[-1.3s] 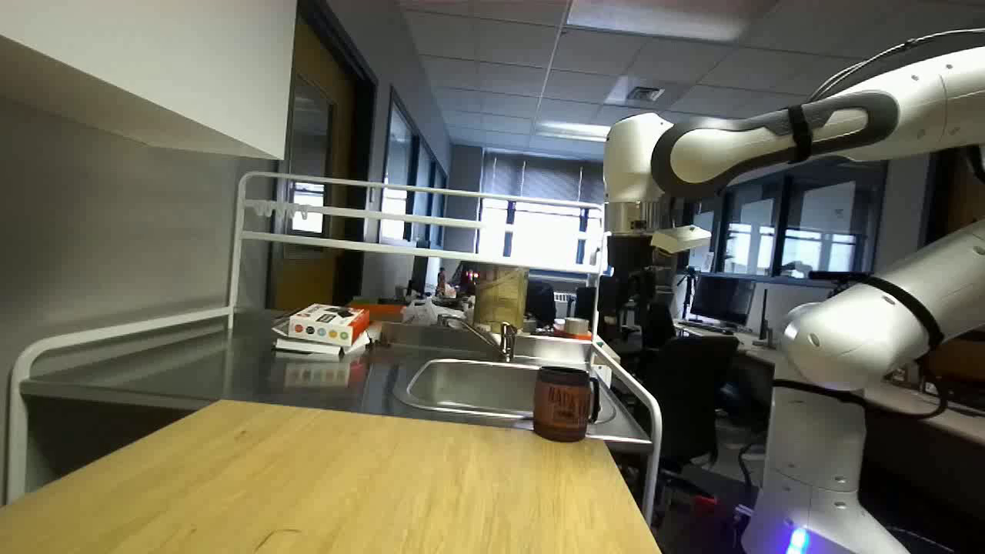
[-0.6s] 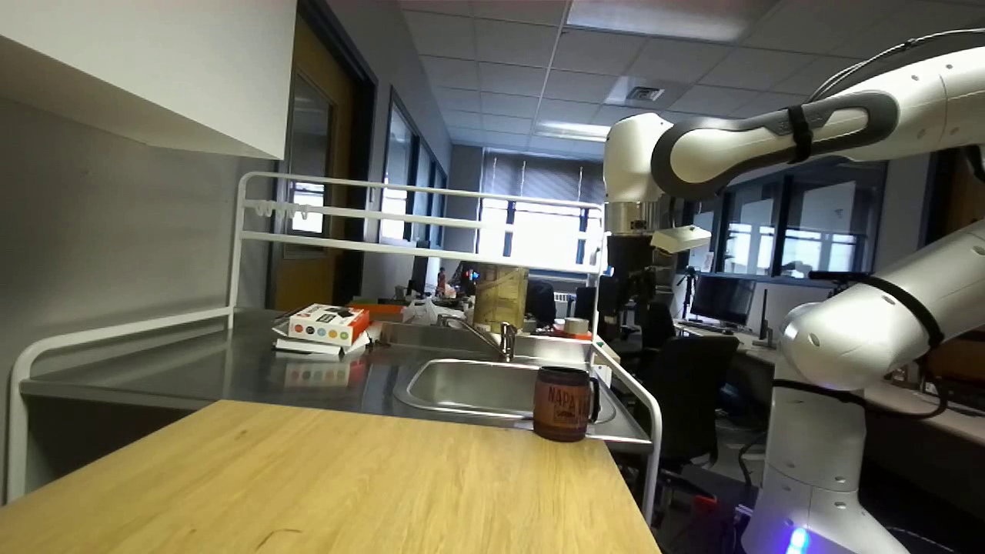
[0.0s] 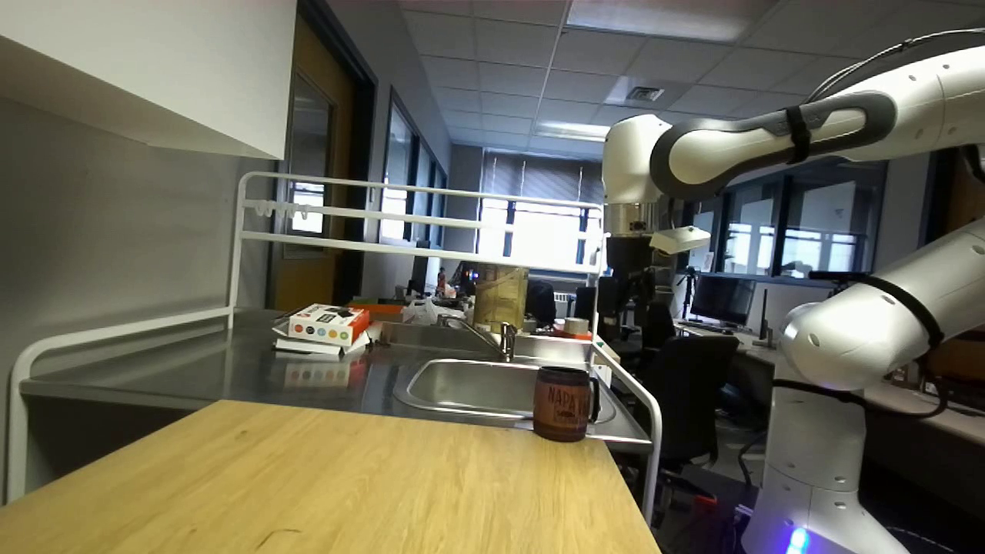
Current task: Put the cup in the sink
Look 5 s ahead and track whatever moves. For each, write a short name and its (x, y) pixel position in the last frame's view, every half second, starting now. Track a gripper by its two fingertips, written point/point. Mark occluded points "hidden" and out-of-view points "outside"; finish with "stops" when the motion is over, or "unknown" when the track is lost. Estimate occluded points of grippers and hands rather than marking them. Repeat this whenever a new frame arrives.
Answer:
brown mug with black handle: (563, 405) (563, 405) (563, 405) (563, 405) (563, 405) (560, 403) (546, 394) (530, 383) (514, 372) (514, 372) (522, 387)
gripper: (639, 324)/(613, 335) (614, 330)/(590, 341) (590, 346)/(573, 359) (574, 357)/(565, 374) (562, 371)/(560, 385) (557, 380)/(557, 383) (562, 373)/(561, 376) (550, 354)/(548, 356) (529, 352)/(526, 354) (528, 353)/(524, 354) (543, 365)/(539, 367)

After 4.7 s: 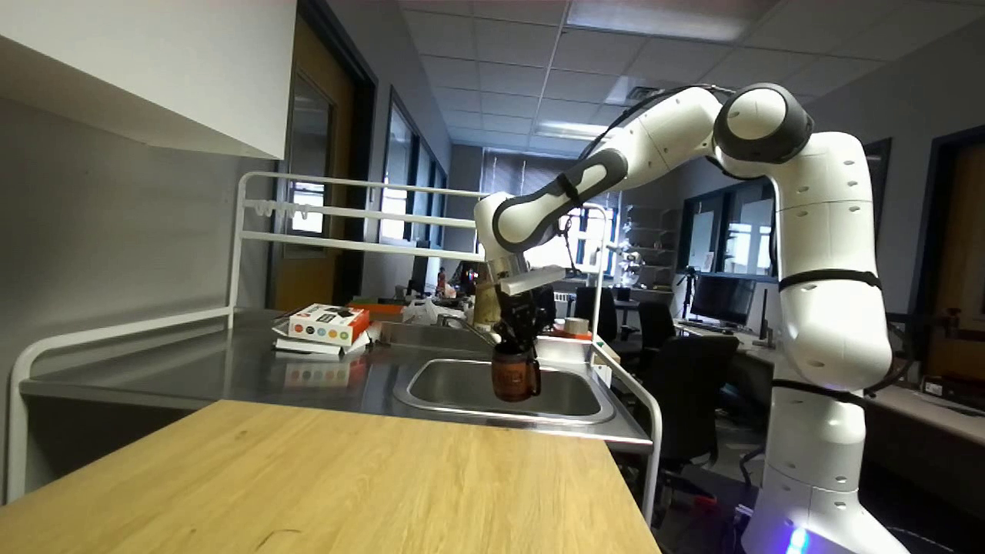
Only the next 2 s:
brown mug with black handle: (514, 372) (527, 400) (519, 422) (519, 415) (520, 409)
gripper: (533, 355)/(530, 357) (548, 381)/(544, 382) (537, 415)/(533, 416) (539, 409)/(520, 413) (539, 399)/(503, 406)

